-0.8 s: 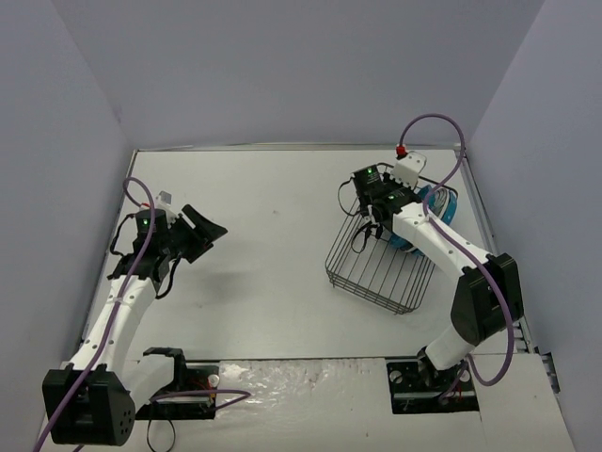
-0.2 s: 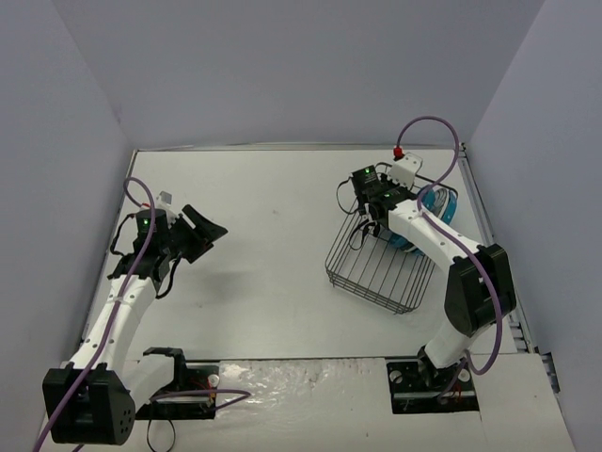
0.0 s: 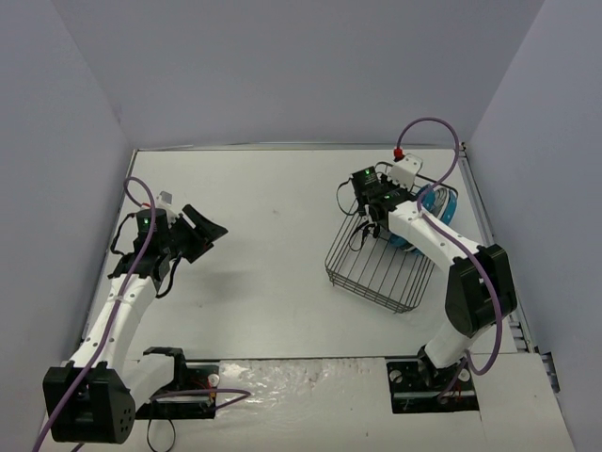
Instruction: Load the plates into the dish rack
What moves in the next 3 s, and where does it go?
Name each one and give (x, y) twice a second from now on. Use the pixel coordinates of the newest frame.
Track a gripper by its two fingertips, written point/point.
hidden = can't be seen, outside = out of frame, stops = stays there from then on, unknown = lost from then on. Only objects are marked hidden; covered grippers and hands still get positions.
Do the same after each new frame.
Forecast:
robot's left gripper: (212, 243)/(225, 230) (212, 243)/(225, 231) (212, 244)/(224, 231) (212, 244)/(224, 231) (210, 219)/(231, 204) (205, 179)/(233, 170) (211, 175)/(239, 170)
robot's right gripper: (399, 201)/(404, 204) (397, 203)/(403, 207) (386, 206)/(397, 212) (392, 185)/(413, 197) (372, 153)/(413, 168) (345, 144)/(384, 146) (344, 142)/(383, 141)

